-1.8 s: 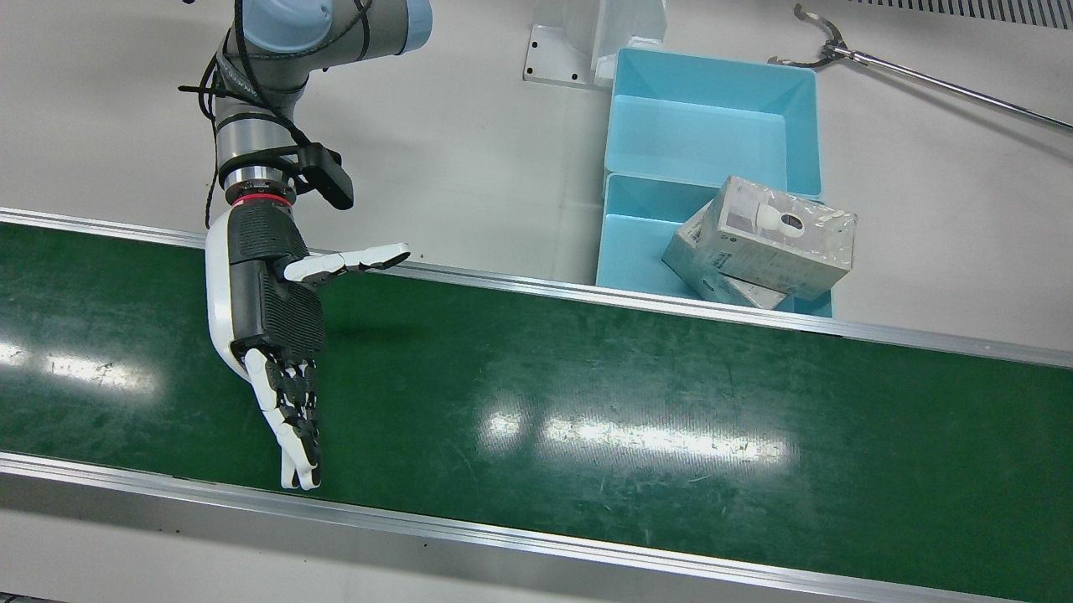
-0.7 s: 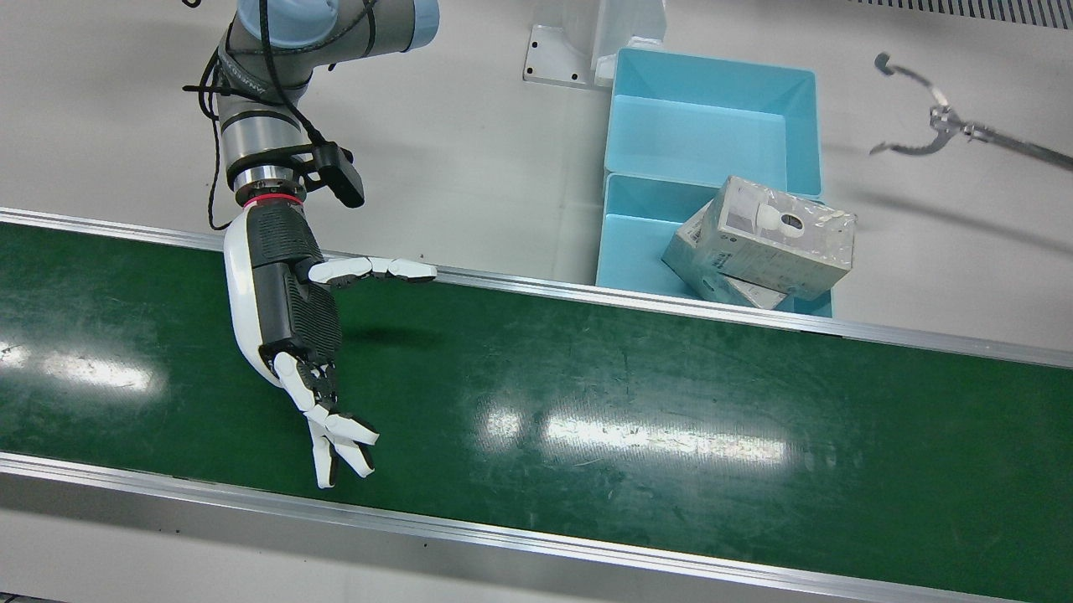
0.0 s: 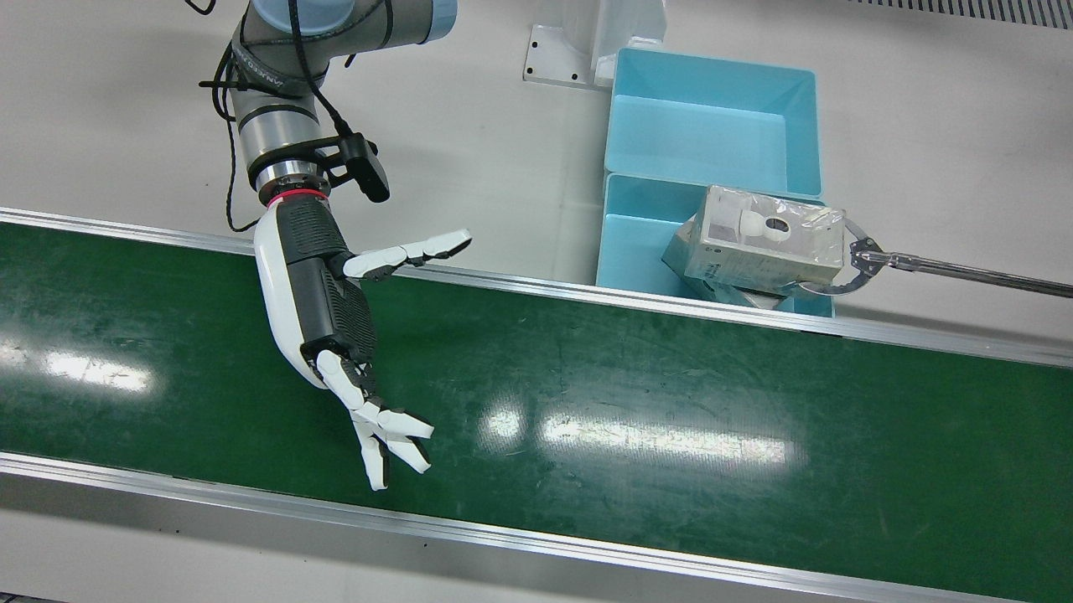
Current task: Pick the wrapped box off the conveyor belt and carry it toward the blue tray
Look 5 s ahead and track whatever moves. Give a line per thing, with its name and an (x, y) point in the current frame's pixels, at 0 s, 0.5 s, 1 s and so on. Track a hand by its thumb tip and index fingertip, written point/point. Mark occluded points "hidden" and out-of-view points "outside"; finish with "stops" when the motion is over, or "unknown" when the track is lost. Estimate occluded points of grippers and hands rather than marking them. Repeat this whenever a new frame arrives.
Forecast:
large wrapped white box: hidden hidden hidden (1052, 465) (1022, 454) (991, 443) (947, 433) (890, 426) (832, 418) (773, 410) (713, 402)
small wrapped box with product picture: (766, 241) (752, 187) (737, 133) (726, 92) (726, 92) (726, 92) (726, 92) (726, 92) (724, 91) (708, 86) (693, 81)
small wrapped white and teal box: (733, 255) (733, 255) (733, 255) (731, 255) (722, 258) (713, 260) (700, 233) (681, 175) (664, 124) stops
metal reacher tool: (931, 268) (924, 267) (918, 266) (911, 264) (901, 259) (890, 255) (885, 216) (885, 140) (885, 77) (887, 103) (888, 128)
five-fingered robot hand: (469, 238)/(433, 430) (477, 237)/(445, 439) (484, 235)/(458, 448) (492, 238)/(469, 454) (501, 250)/(475, 452) (510, 263)/(480, 451) (513, 271)/(481, 453) (509, 275)/(479, 459) (506, 278)/(476, 464) stops

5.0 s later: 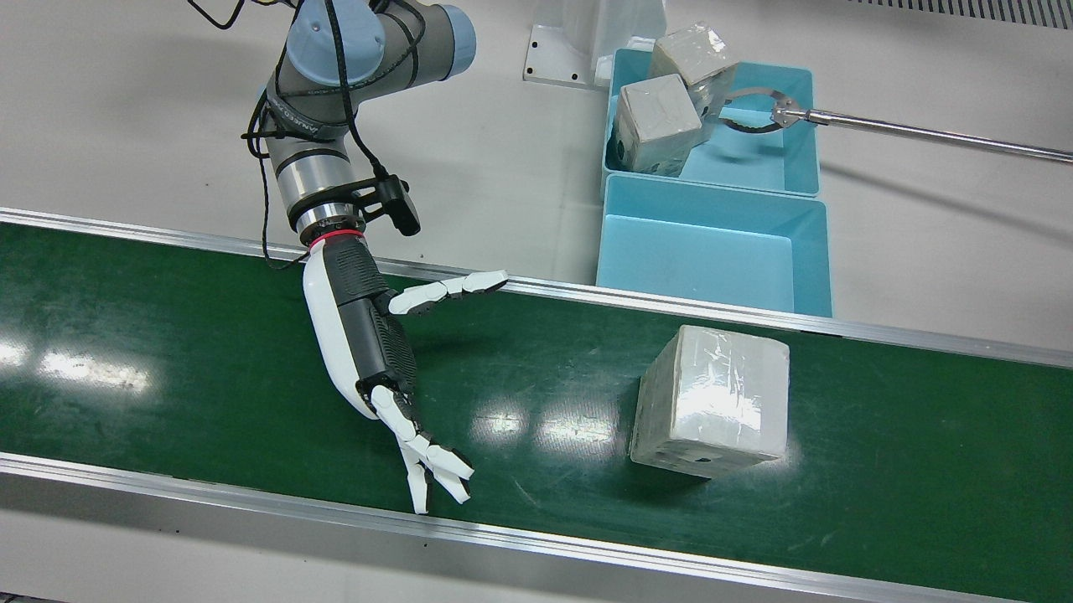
large wrapped white box: (711, 402) (653, 394) (595, 385) (542, 377) (494, 369) (492, 345) (539, 302) (598, 257) (750, 187) (788, 191) (818, 200)
metal reacher tool: (889, 129) (896, 145) (904, 160) (903, 159) (891, 136) (890, 115) (901, 97) (910, 81) (910, 87) stops
five-fingered robot hand: (508, 276)/(473, 472) (509, 277)/(474, 471) (511, 278)/(475, 470) (506, 284)/(478, 465) (494, 296)/(481, 455) (511, 283)/(503, 435) (558, 239)/(545, 403) (616, 193)/(599, 365) (756, 128)/(748, 280) (786, 100)/(814, 268) (808, 73)/(874, 262)

